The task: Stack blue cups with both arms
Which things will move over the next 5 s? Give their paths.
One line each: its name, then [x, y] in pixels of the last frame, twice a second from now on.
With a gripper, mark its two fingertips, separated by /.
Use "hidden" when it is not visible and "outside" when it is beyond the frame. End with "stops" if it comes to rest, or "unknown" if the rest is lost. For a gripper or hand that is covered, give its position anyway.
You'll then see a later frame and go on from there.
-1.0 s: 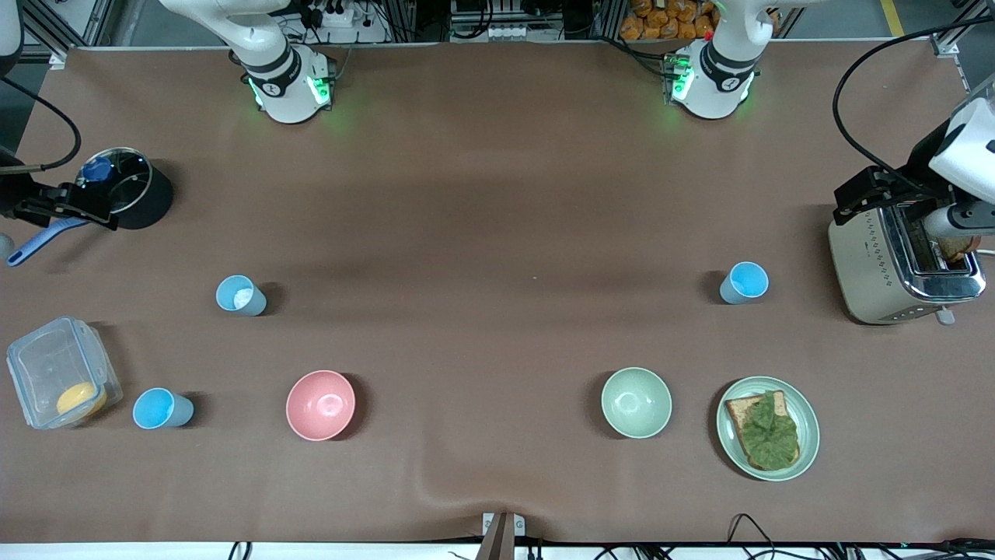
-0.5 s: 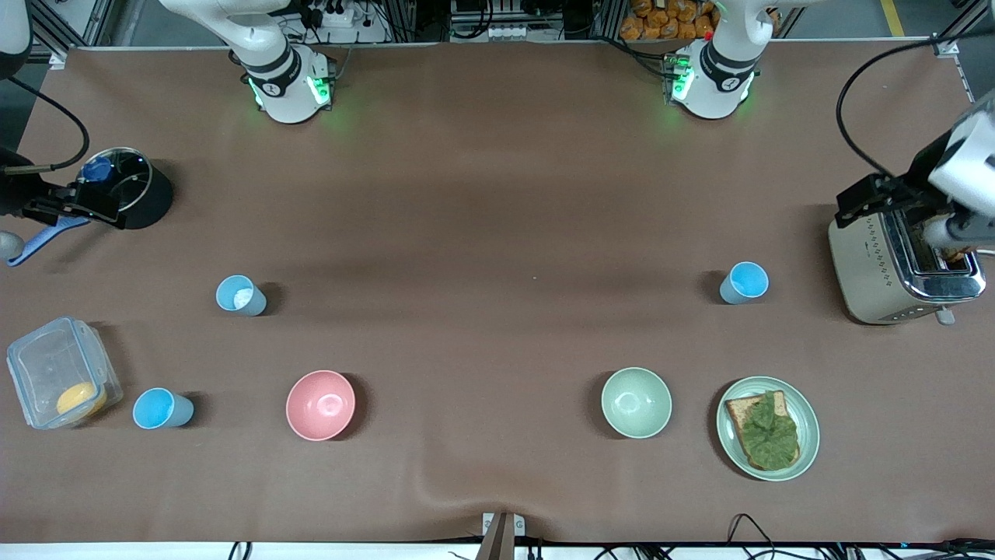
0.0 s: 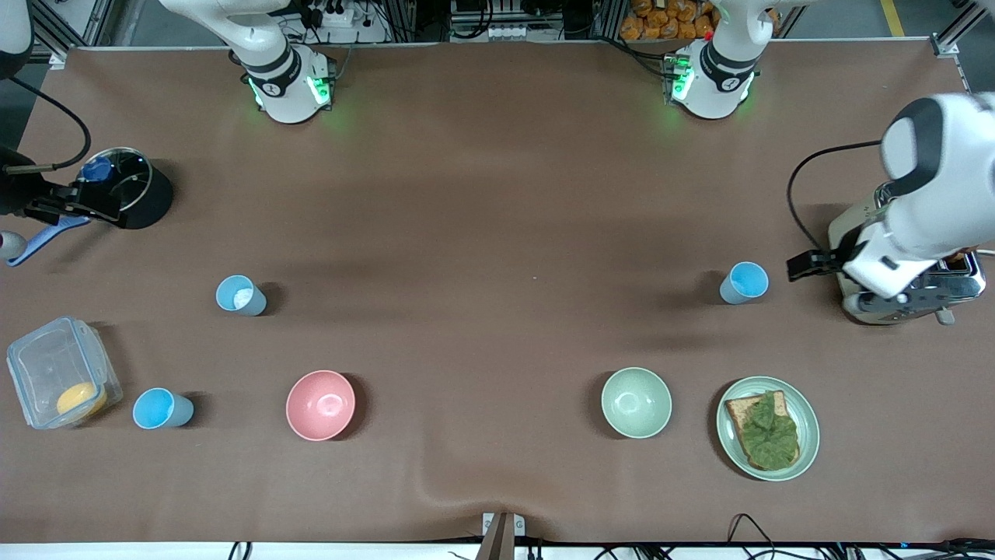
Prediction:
pale blue cup: [241, 296] [241, 296] [241, 296] [241, 296] [241, 295] [242, 294] [243, 292] [248, 291] [293, 290] [390, 283] [464, 281]
bright blue cup: [743, 283] [743, 283] [743, 283] [745, 288] [763, 297] [756, 300] [749, 303] [743, 305] [742, 304] [720, 300] [695, 297]
robot's left gripper: [791, 277]/[841, 273] [756, 272]/[799, 269] [747, 277]/[779, 275] [761, 285]/[763, 285] [791, 294]/[792, 294] [778, 298]/[779, 298] [763, 300]/[764, 300] [767, 301]/[768, 301] [765, 300]/[766, 300] [743, 296]/[745, 296] [716, 292]/[717, 292]
robot's right gripper: [62, 220]/[124, 223] [104, 235]/[163, 235] [135, 278]/[185, 279] [176, 286]/[219, 284] [181, 291]/[222, 290] [191, 291]/[228, 289] [223, 290]/[227, 289] [226, 288]/[227, 288] [273, 285]/[274, 285] [388, 268]/[389, 268] [457, 273]/[458, 273]

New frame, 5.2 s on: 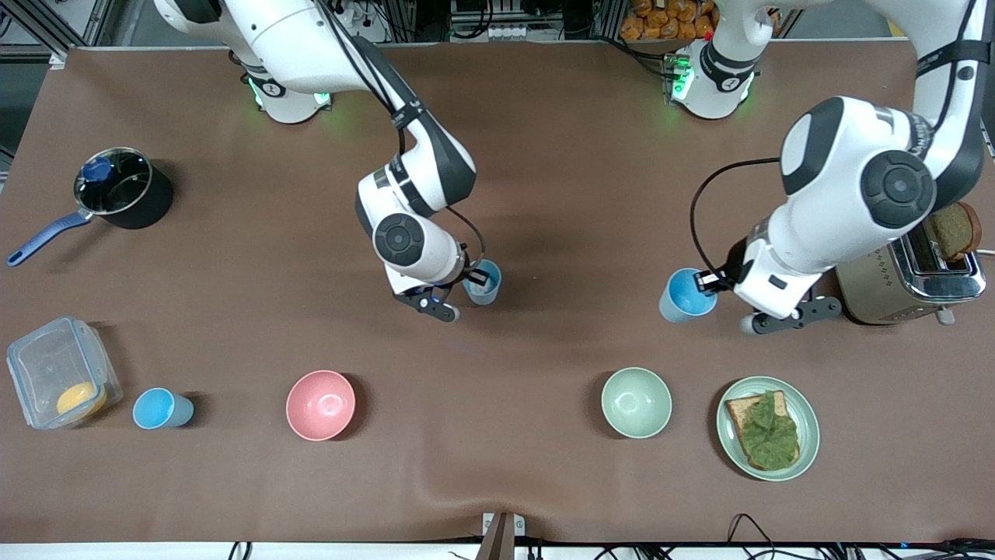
pale blue cup: [482, 282] [490, 285] [488, 286] [488, 289] [488, 292] [489, 295] [492, 297] stops
bright blue cup: [686, 296] [633, 287] [583, 288] [545, 287] [506, 287] [488, 288] [491, 291] stops
robot's left gripper: [706, 290]/[707, 290] [642, 274]/[643, 273] [598, 281]/[599, 280] [523, 269]/[524, 269] [500, 274]/[500, 274] [498, 275]/[499, 274] [510, 296]/[533, 279] [650, 311]/[700, 289] [775, 284]/[831, 266] [842, 234]/[904, 226] [825, 231]/[886, 223]
robot's right gripper: [469, 272]/[470, 273] [478, 275]/[481, 276] [440, 277]/[473, 290] [302, 291]/[349, 304] [191, 279]/[243, 287] [92, 235]/[147, 244] [64, 219]/[123, 225] [68, 222]/[128, 226] stops

